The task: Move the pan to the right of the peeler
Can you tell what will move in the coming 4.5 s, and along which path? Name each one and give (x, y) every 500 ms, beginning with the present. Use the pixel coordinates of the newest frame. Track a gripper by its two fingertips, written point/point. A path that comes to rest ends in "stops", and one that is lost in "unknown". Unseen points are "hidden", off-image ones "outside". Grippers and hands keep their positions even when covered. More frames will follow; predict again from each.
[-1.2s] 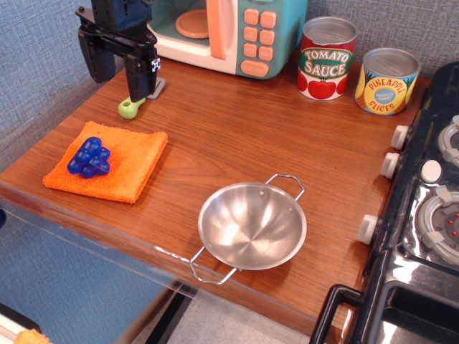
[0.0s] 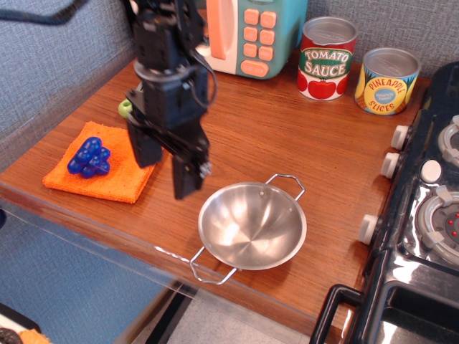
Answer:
silver two-handled pan: (252, 226) (253, 227) (254, 228) (255, 234) (255, 210) (248, 139) (229, 100) (217, 100) (213, 103) (214, 103)
black robot gripper: (148, 164)/(186, 196) (167, 190)/(204, 218) (187, 217)/(222, 241) (202, 225)/(223, 240) (207, 194)/(216, 199) (201, 125)/(210, 129) (187, 95)/(196, 98) (176, 101)/(188, 103) (161, 104)/(190, 109) (151, 93)/(193, 102)

